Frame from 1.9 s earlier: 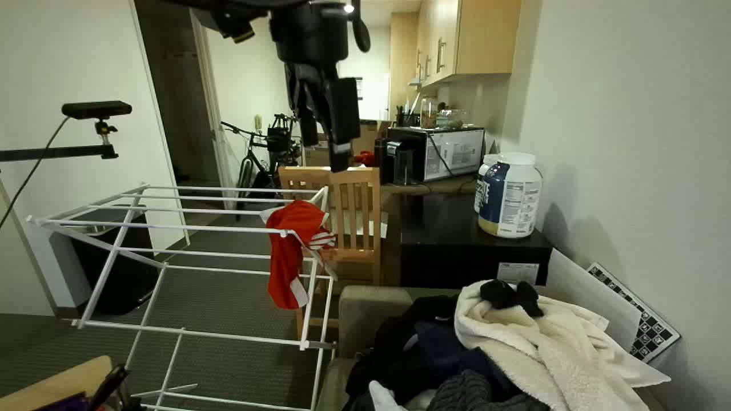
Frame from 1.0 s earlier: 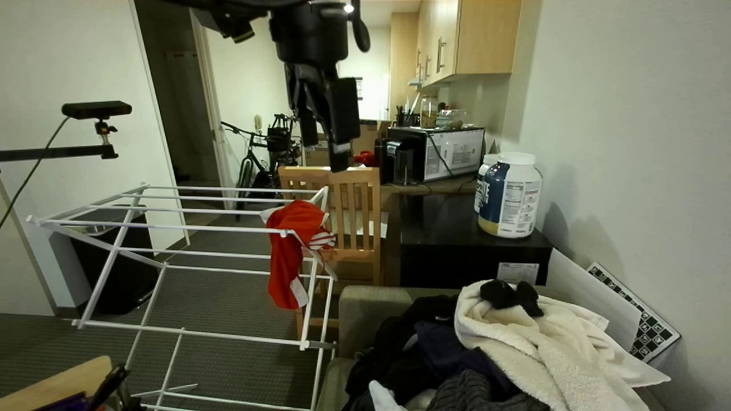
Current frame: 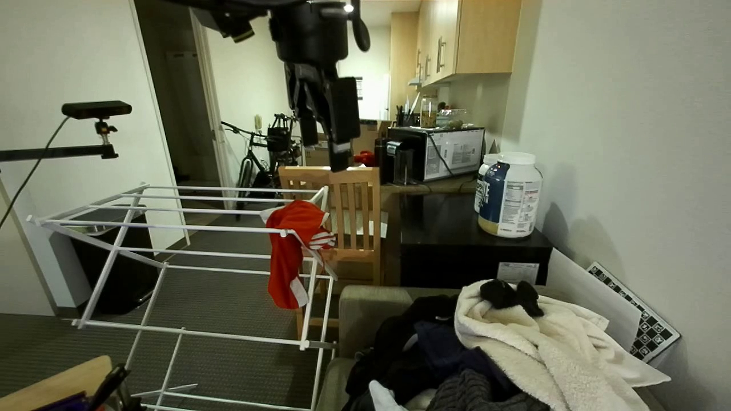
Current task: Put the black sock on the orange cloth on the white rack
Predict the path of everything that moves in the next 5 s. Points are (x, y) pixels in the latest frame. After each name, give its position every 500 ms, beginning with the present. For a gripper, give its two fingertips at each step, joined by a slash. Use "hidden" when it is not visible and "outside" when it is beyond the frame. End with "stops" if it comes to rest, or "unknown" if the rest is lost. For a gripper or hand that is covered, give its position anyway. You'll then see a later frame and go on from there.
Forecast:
gripper: (339, 170)/(313, 148) (347, 179)/(321, 156) (384, 220)/(357, 197) (406, 253)/(381, 229) (435, 281)/(410, 256) (468, 304)/(440, 280) (497, 318)/(464, 296) (501, 313)/(469, 293) (496, 298)/(466, 281) (507, 300)/(476, 285) (512, 301)/(493, 292)

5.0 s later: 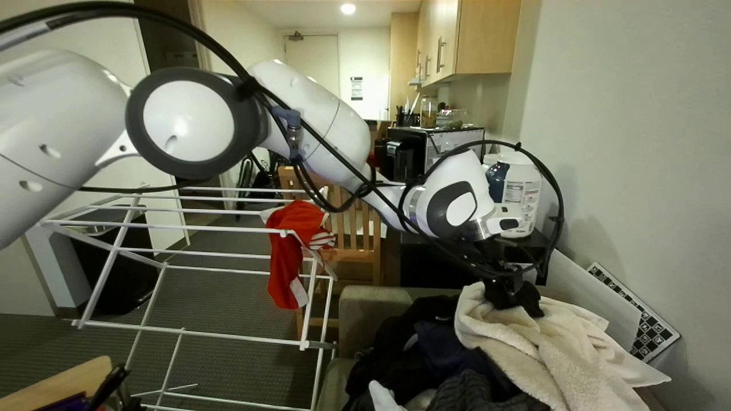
black sock: (514, 298) (514, 292) (500, 276) (460, 251) (433, 247) (443, 273) (459, 309) (459, 321) (454, 319) stops
white fleece garment: (554, 349) (553, 348) (548, 342) (533, 330) (518, 329) (520, 337) (522, 345) stops
gripper: (512, 301)/(493, 292) (505, 296)/(500, 294) (487, 262)/(483, 261) (436, 236)/(432, 234) (411, 230)/(407, 229) (434, 266)/(430, 263) (462, 319)/(456, 316) (470, 332)/(447, 322) (476, 292)/(437, 276) (476, 297)/(438, 278) (471, 328)/(440, 302)

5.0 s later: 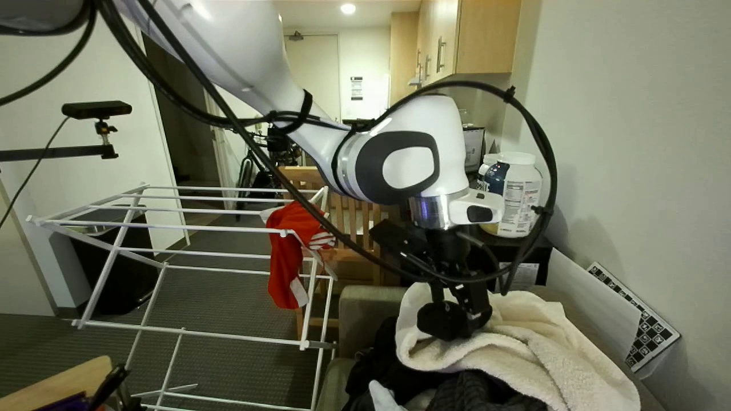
black sock: (453, 319) (450, 324) (450, 324) (450, 324) (450, 324) (450, 324) (450, 325) (449, 326) (444, 326) (440, 326) (438, 325)
gripper: (471, 328)/(440, 302) (466, 337)/(452, 321) (458, 329)/(457, 328) (459, 315)/(446, 303) (472, 324)/(446, 300) (483, 329)/(455, 302) (485, 329)/(463, 306) (482, 340)/(458, 314) (473, 341)/(461, 328) (471, 339)/(456, 323) (465, 323)/(445, 307)

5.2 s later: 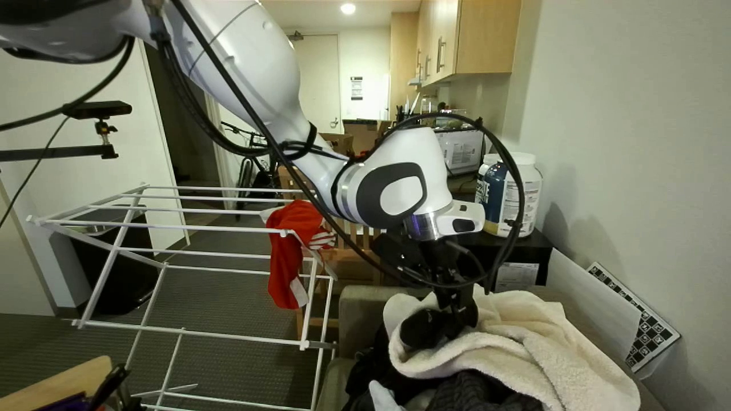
gripper: (460, 319)/(445, 307) (452, 314)/(452, 314) (453, 310)/(453, 310) (440, 279)/(439, 279) (414, 251)/(412, 250) (426, 265)/(409, 254) (445, 288)/(413, 270) (455, 305)/(422, 286) (454, 306)/(425, 290) (446, 300)/(433, 293) (444, 296)/(442, 295)

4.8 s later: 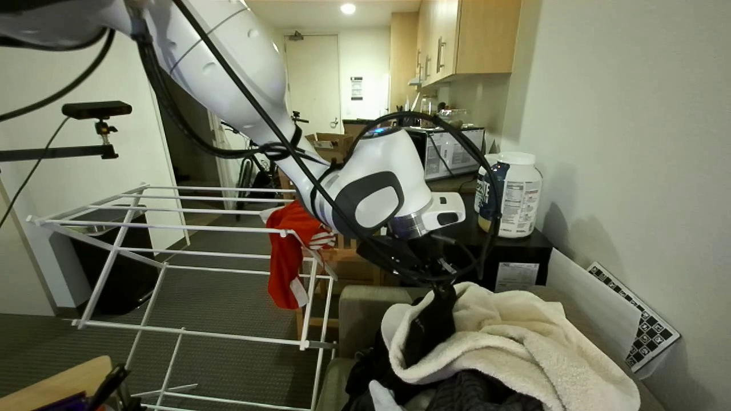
black sock: (431, 323) (432, 320) (418, 300) (383, 291) (349, 282) (314, 280) (294, 269) (282, 252) (271, 233) (262, 214) (271, 206)
gripper: (443, 296)/(440, 295) (444, 287)/(442, 286) (420, 265)/(418, 264) (390, 254)/(388, 253) (359, 248)/(357, 247) (329, 247)/(327, 246) (306, 236)/(303, 235) (292, 218)/(290, 218) (279, 204)/(277, 203) (270, 185)/(268, 184) (275, 178)/(273, 177)

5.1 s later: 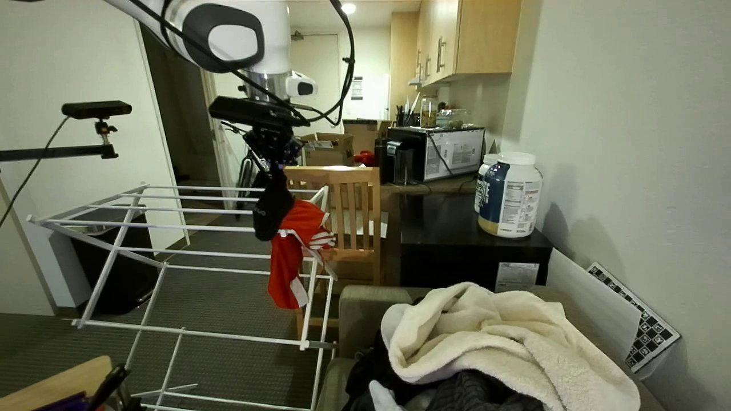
gripper: (278, 177)/(276, 177) (289, 176)/(287, 176) (287, 178)/(285, 178) (297, 180)/(295, 180) (298, 186)/(294, 185) (307, 190)/(288, 187) (325, 190)/(295, 183) (312, 189)/(280, 180) (319, 185)/(286, 176) (355, 195)/(323, 183) (390, 212)/(354, 200)

